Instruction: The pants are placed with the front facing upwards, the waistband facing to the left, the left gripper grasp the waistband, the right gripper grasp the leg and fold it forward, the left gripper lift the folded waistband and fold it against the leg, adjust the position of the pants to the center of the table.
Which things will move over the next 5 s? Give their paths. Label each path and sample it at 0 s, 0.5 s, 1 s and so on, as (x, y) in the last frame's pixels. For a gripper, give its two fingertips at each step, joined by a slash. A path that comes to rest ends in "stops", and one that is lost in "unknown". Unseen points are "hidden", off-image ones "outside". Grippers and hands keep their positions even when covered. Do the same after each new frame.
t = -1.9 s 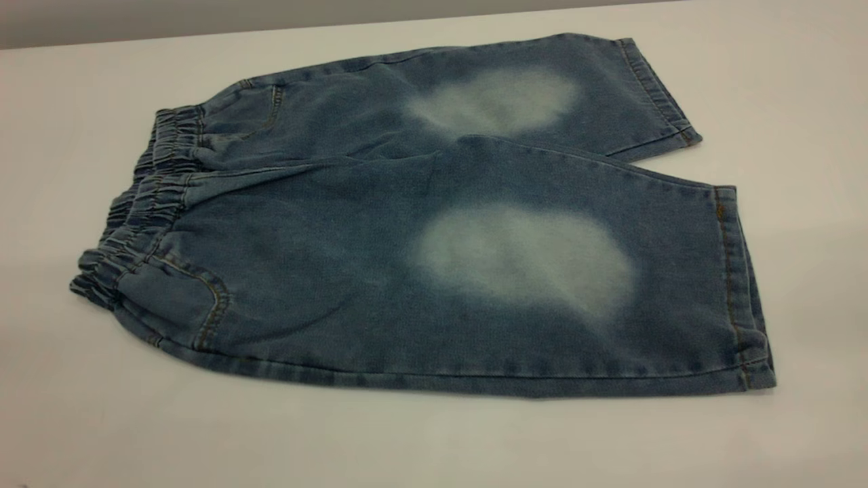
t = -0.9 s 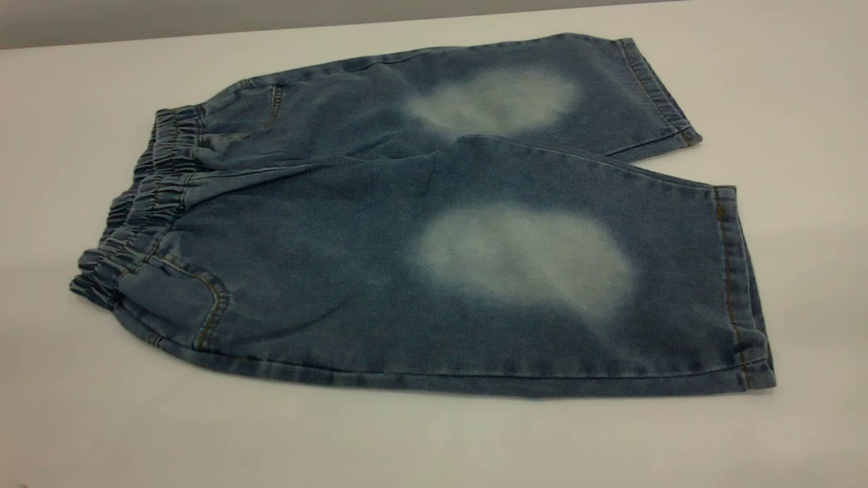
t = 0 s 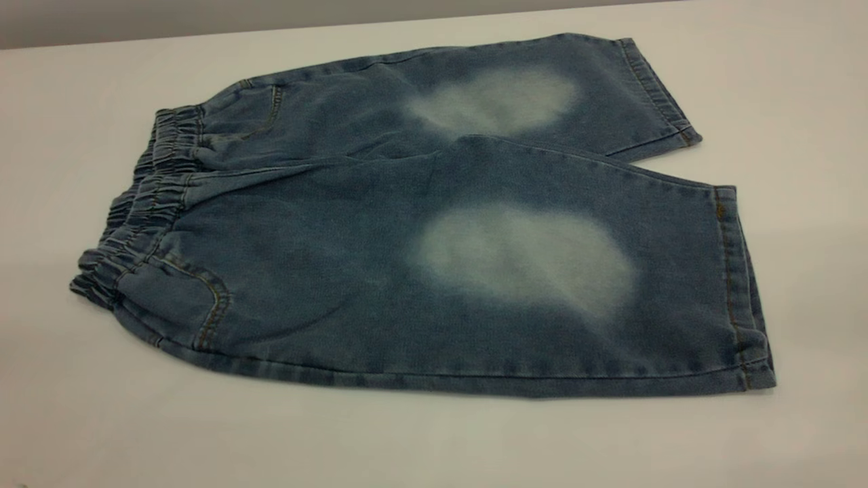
robot's left gripper: outside outside outside outside outside (24, 324)/(75, 285) (66, 296)/(110, 256) (68, 308)/(113, 270) (74, 323)/(118, 285) (82, 301)/(110, 277) (100, 281)/(109, 272)

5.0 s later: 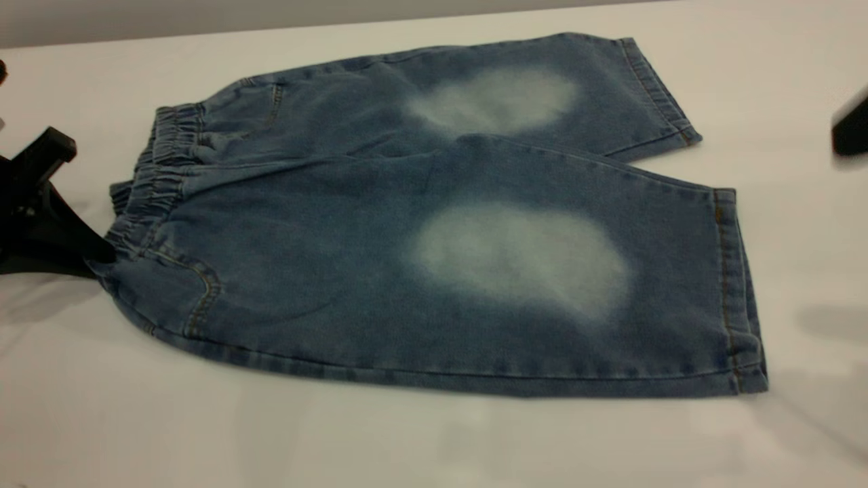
blue denim pants: (437, 221) (438, 221) (439, 220) (439, 220) (439, 220) (437, 220) (433, 222) (421, 274) (420, 175) (362, 130) (335, 128)
robot's left gripper: (100, 281)/(109, 272) (112, 274)/(121, 265) (120, 264)/(129, 254) (120, 257)/(129, 248) (121, 257)/(130, 248) (115, 254)/(124, 245) (63, 230)/(74, 220) (25, 288)/(38, 276) (11, 128)/(22, 111) outside outside
robot's right gripper: outside (793, 316)/(850, 345) (739, 411)/(791, 438) (693, 360)/(738, 385) (697, 349)/(717, 360) (721, 363)/(722, 364) (765, 338)/(766, 339) outside outside outside outside

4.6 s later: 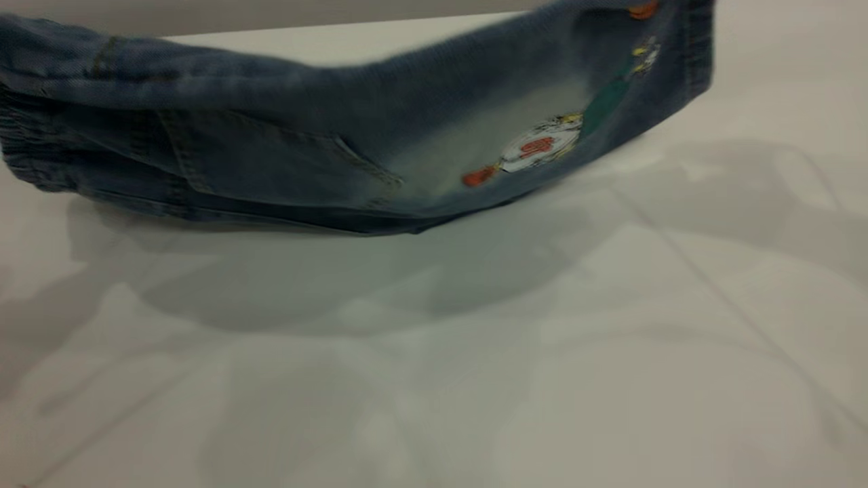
blue denim pants: (355, 125) (332, 128) (309, 132) (305, 142) (306, 151) stops
robot's left gripper: outside outside outside outside outside outside outside outside outside/(21, 206) (36, 265)/(60, 211) (30, 250)/(36, 240)
robot's right gripper: outside outside outside (542, 2)/(548, 5) outside/(555, 12) (526, 6)/(553, 19) (523, 7)/(552, 21) (523, 11)/(551, 25) (523, 12)/(551, 26) (523, 13)/(551, 27) (442, 31)/(471, 44)

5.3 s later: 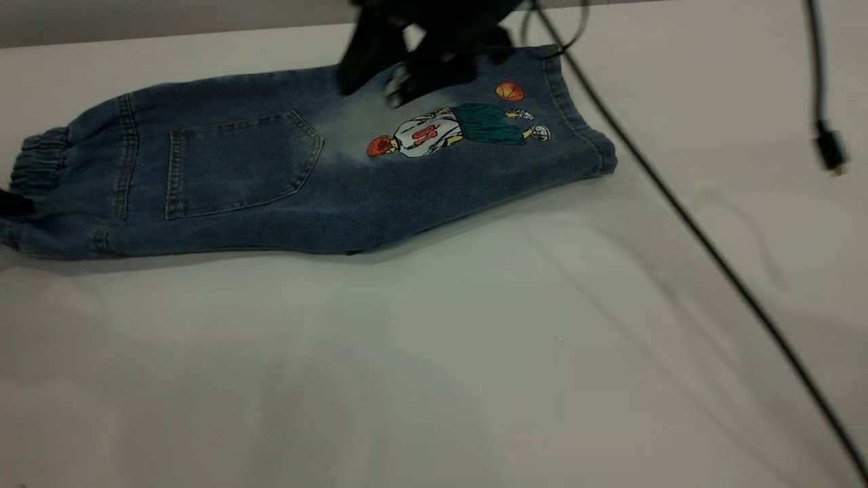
blue denim pants: (300, 155) (290, 151) (280, 147) (272, 153) (274, 159) (289, 164) (300, 170) (313, 174) (334, 181) (349, 191) (357, 195)
robot's left gripper: (22, 235)/(29, 225) outside/(4, 146) (31, 15)/(38, 4) outside outside outside outside outside outside (418, 59)/(429, 53) (423, 73)/(468, 52)
robot's right gripper: (348, 90)/(380, 99) (239, 109)/(273, 118) (151, 186)/(190, 191) (122, 216)/(163, 219) (196, 203)/(230, 203) (204, 208)/(238, 206) (228, 191)/(260, 187) (348, 5)/(377, 8) outside outside outside

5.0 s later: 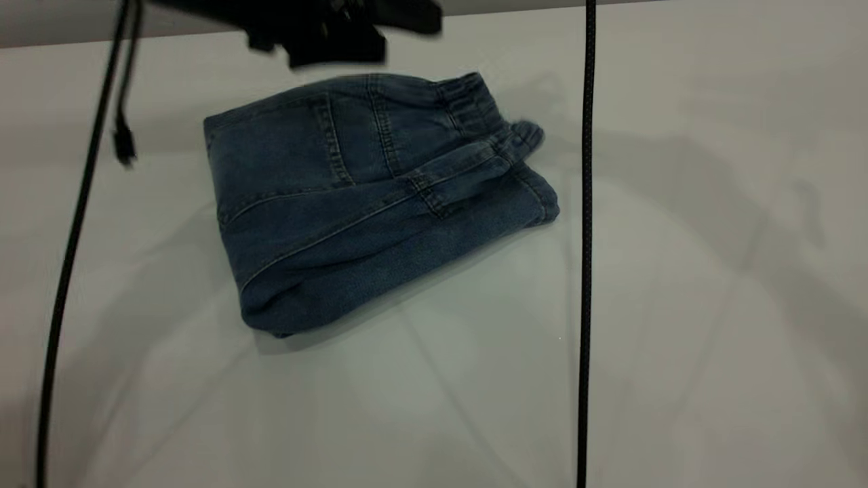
blue denim pants: (358, 195) (358, 195) (358, 195) (358, 196) (359, 197) (371, 205) (382, 214) (366, 219) stops
robot's left gripper: (417, 59)/(466, 37) outside outside stops
robot's right gripper: outside outside (296, 25)/(328, 19) (350, 171)/(377, 149) (389, 207)/(417, 184) (412, 241)/(445, 223) (403, 255)/(443, 248) (364, 257)/(407, 257) (419, 89)/(465, 78) outside outside

